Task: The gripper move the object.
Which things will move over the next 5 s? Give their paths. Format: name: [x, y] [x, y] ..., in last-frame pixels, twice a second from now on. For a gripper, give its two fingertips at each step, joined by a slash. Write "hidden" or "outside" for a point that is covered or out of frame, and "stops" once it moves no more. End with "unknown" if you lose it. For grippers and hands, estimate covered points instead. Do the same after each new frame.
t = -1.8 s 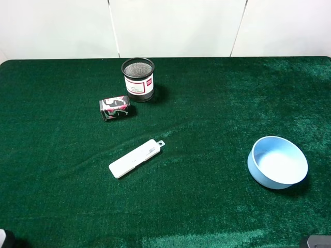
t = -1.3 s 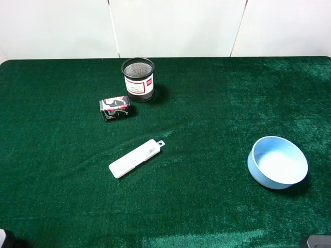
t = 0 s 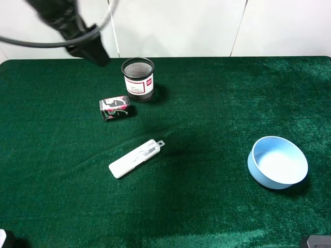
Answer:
black mesh pen holder with white label: [139, 80] [139, 80] [139, 80] [139, 80] [139, 80] [140, 80] [141, 73] [152, 61] [182, 64] [215, 93] [218, 116]
black robot gripper: [103, 66]/[106, 63] [135, 76]/[137, 72] [149, 95]/[149, 89] [149, 103]/[148, 91] [148, 106]/[146, 90] [146, 99]/[145, 90] [146, 88]/[146, 84] [158, 77]/[157, 73] [189, 83]/[188, 78] [222, 114]/[221, 109] [226, 137]/[225, 131]

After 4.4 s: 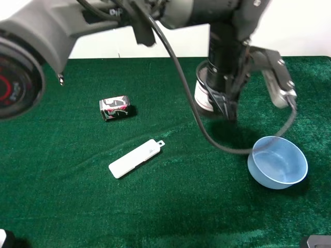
black mesh pen holder with white label: [214, 89] [217, 112] [219, 129] [219, 136] [219, 137] stops
black robot gripper: [221, 110]/[220, 104] [225, 132]/[224, 127] [226, 150]/[225, 144] [226, 156]/[224, 150] [228, 159]/[225, 149] [232, 163]/[228, 147] [237, 162]/[233, 143] [253, 131]/[252, 123] [224, 90]/[226, 85] [128, 108]/[132, 104] [60, 166]/[63, 162]

